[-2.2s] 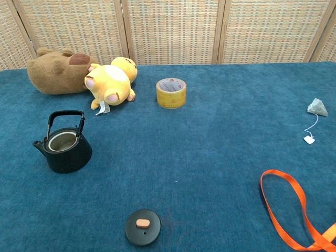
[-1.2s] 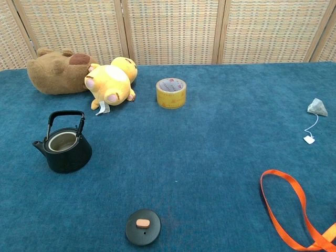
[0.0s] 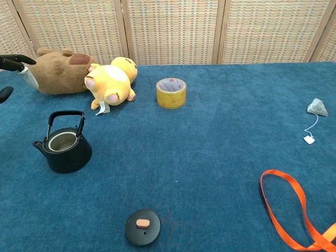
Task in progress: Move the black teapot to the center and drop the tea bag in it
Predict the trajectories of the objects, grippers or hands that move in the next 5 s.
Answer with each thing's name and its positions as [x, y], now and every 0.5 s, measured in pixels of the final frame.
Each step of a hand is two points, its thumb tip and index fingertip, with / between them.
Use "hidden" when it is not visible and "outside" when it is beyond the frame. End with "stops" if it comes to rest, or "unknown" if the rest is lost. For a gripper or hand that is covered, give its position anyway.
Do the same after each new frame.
black teapot: [65, 146] [65, 146] [65, 146] [64, 148] [64, 152] [64, 153] [63, 154] [62, 154] [62, 154] [62, 155] [64, 151]
left robot hand: [11, 88]/[37, 87] [29, 91]/[54, 98] [45, 102]/[67, 110] [58, 109]/[78, 118] [61, 111]/[79, 121] [59, 110]/[76, 117] [51, 119]/[66, 122] [44, 125]/[58, 128] [41, 127]/[51, 132] [40, 129]/[48, 134] [43, 123]/[50, 130]

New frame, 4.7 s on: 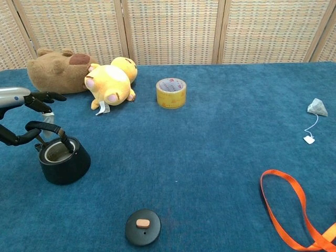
black teapot: [61, 156] [67, 147] [80, 136] [109, 124] [150, 121] [191, 125] [201, 130] [206, 145] [211, 156] [211, 156] [212, 152]
left robot hand: [39, 130]/[48, 137] [45, 118]/[52, 125] [59, 105]/[65, 112] [95, 91]/[99, 99] [142, 89]/[146, 96] [185, 93]/[187, 100] [208, 103]/[208, 112] [213, 117]/[213, 126] [212, 125]/[213, 134] [216, 123]/[246, 99] [217, 124]/[246, 94]

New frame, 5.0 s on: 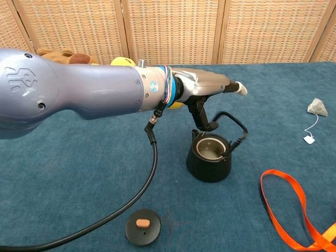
left robot hand: [217, 124]/[246, 94] [203, 115]/[235, 78] [160, 100]/[193, 58] [64, 87]/[93, 41] outside outside outside outside outside outside outside
right robot hand: outside outside outside outside outside outside [335, 115]/[316, 86] [331, 129]/[312, 107] [321, 133]/[308, 119] [316, 137]/[306, 125] [316, 141]/[306, 130]

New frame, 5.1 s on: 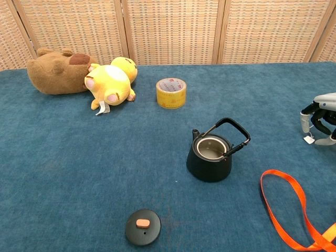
right robot hand: [316, 142]/[306, 131] [314, 143]/[306, 132] [313, 143]/[306, 134] [312, 144]/[307, 136] [312, 144]/[308, 138] [311, 144]/[308, 138] [311, 144]/[308, 138] [310, 143]/[308, 137] [309, 136]/[308, 132] [310, 128]/[309, 125] [310, 112]/[309, 108]

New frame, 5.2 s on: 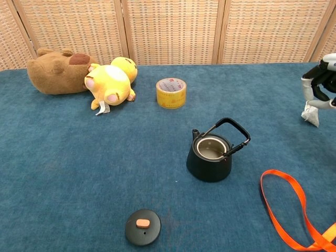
white tea bag with string and tag: [311, 115] [281, 138] [289, 123] [253, 123] [238, 122] [226, 124] [212, 140] [214, 141] [216, 147] [217, 155] [216, 160]
right robot hand: [310, 103]/[309, 99] [308, 80]/[307, 77] [296, 62]/[295, 59] [279, 44]/[278, 40] [261, 41]/[261, 37] [244, 50]/[243, 46] [229, 65]/[228, 60] [225, 75]/[224, 71] [227, 101]/[225, 97] [230, 130]/[227, 127] [233, 152]/[222, 148]

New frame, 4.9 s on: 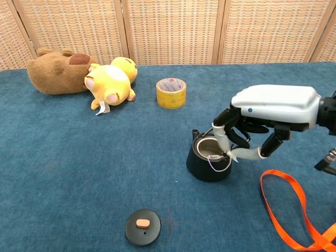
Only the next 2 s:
right robot hand: [232, 153]/[227, 150] [237, 150]/[204, 137] [267, 110]/[235, 91] [324, 95]/[307, 64] outside

